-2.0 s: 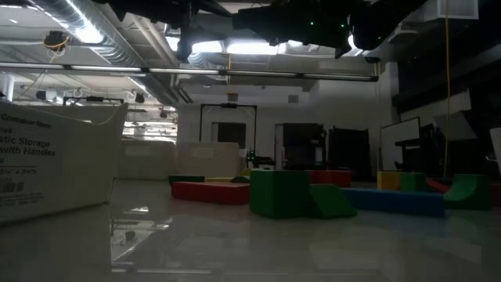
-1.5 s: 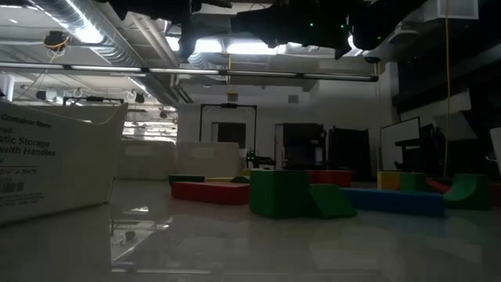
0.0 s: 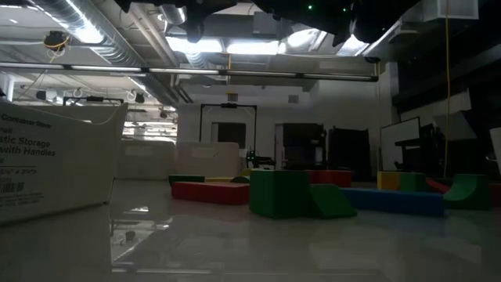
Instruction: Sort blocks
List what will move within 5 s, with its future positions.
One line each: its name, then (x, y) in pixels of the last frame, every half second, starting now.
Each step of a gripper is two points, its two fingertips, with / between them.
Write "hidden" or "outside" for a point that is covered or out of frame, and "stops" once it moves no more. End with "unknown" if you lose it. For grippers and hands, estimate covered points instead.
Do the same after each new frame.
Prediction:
red cube block: (339, 179) (339, 179) (339, 179) (339, 179) (339, 179) (339, 179) (339, 179) (339, 179) (339, 179) (335, 168) (308, 112)
robot's left gripper: (236, 2)/outside outside outside (227, 26)/(227, 24) (180, 95)/(180, 95) (167, 115)/(169, 115) (159, 137)/(164, 137) (159, 138)/(164, 138) (159, 138)/(164, 138) (161, 138)/(167, 137) (181, 121)/(183, 119)
robot's right gripper: outside outside outside outside (302, 47)/(299, 65) (325, 85)/(333, 106) (329, 89)/(343, 107) (321, 142)/(342, 154) (322, 175)/(345, 181) (327, 177)/(339, 180) (292, 85)/(300, 93)

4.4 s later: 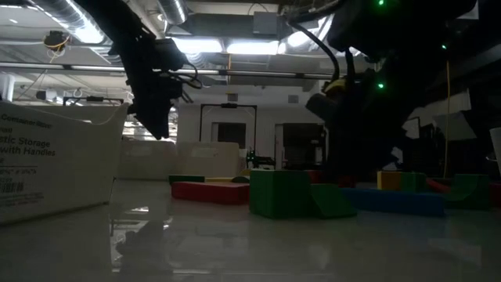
red cube block: (341, 179) (312, 122) (290, 73) (272, 32) (274, 26) (275, 20) (275, 15) (271, 11) (269, 9) (264, 6) (261, 3)
robot's left gripper: (159, 138)/(164, 138) (178, 127)/(182, 125) (194, 73)/(191, 67) (207, 30)/(199, 20) outside outside/(255, 0) outside outside outside stops
robot's right gripper: (328, 178)/(340, 181) (299, 105)/(309, 113) (272, 42)/(276, 54) (264, 2)/(264, 22) outside/(261, 6) outside/(262, 5) outside/(268, 12) outside/(261, 6) outside/(262, 7) outside outside

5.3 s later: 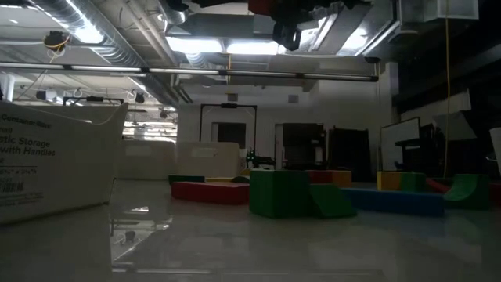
red cube block: (261, 3) (259, 8) (240, 32) (86, 4) hidden hidden hidden hidden hidden hidden hidden
robot's left gripper: outside outside (241, 27)/(235, 28) (84, 3)/outside outside outside outside outside outside outside outside
robot's right gripper: outside outside/(250, 7) outside/(243, 29) outside/(245, 31) (252, 39)/(254, 66) (273, 87)/(277, 102) (306, 113)/(302, 119) (315, 122)/(305, 123) (321, 159)/(312, 155) (318, 170)/(309, 167) (316, 182)/(312, 180)

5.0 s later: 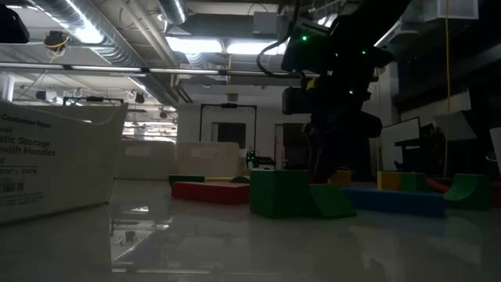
red cube block: (319, 179) (298, 139) (238, 44) (232, 21) (233, 14) (234, 14) (233, 13) (233, 12) (233, 11) (223, 14) (177, 23)
robot's left gripper: outside (33, 62)/(9, 42) (142, 11)/(128, 4) outside (225, 8)/(218, 16) (242, 9)/(234, 17) (243, 10)/(238, 15) (243, 10)/(238, 15) (237, 9)/(231, 13) (232, 4)/(225, 5) (206, 28)/(197, 27)
robot's right gripper: (316, 182)/(312, 180) (298, 132)/(294, 134) (236, 24)/(232, 40) outside/(223, 6) outside/(223, 6) outside/(222, 6) outside/(222, 6) outside/(222, 6) outside/(221, 8) outside/(221, 12) outside/(237, 38)

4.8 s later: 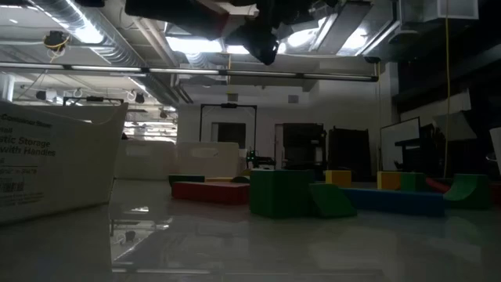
red cube block: (210, 20) (128, 27) hidden hidden hidden hidden hidden hidden hidden hidden hidden
green cube block: (279, 193) (279, 193) (279, 193) (279, 193) (279, 193) (279, 193) (279, 193) (279, 193) (279, 193) (237, 120) (201, 88)
robot's left gripper: (220, 22)/(212, 23) (135, 33)/(118, 26) outside outside outside outside outside outside outside outside outside
robot's right gripper: outside/(227, 27) (264, 41)/(262, 72) (249, 79)/(249, 104) (244, 123)/(241, 137) (282, 121)/(263, 137) (301, 122)/(271, 138) (282, 146)/(258, 150) (287, 152)/(261, 154) (281, 193)/(262, 186) (228, 109)/(222, 113) (199, 84)/(201, 81)

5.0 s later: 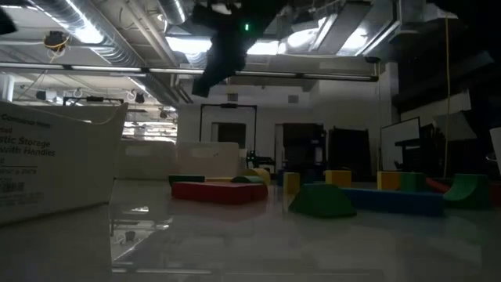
robot's left gripper: outside (43, 80)/(24, 75) (62, 105)/(61, 107) (61, 139)/(60, 141) (58, 163)/(57, 166) (44, 177)/(43, 179) (94, 159)/(94, 159) (167, 122)/(169, 119) (173, 119)/(177, 117) (173, 119)/(176, 118) (179, 114)/(183, 113)
robot's right gripper: (199, 84)/(201, 81) (217, 105)/(221, 106) (217, 107)/(221, 108) (253, 87)/(253, 90) (262, 67)/(260, 72) (328, 63)/(316, 70) (359, 73)/(351, 73) (399, 124)/(395, 122) (416, 158)/(422, 154) (411, 184)/(419, 180) (423, 191)/(430, 187)

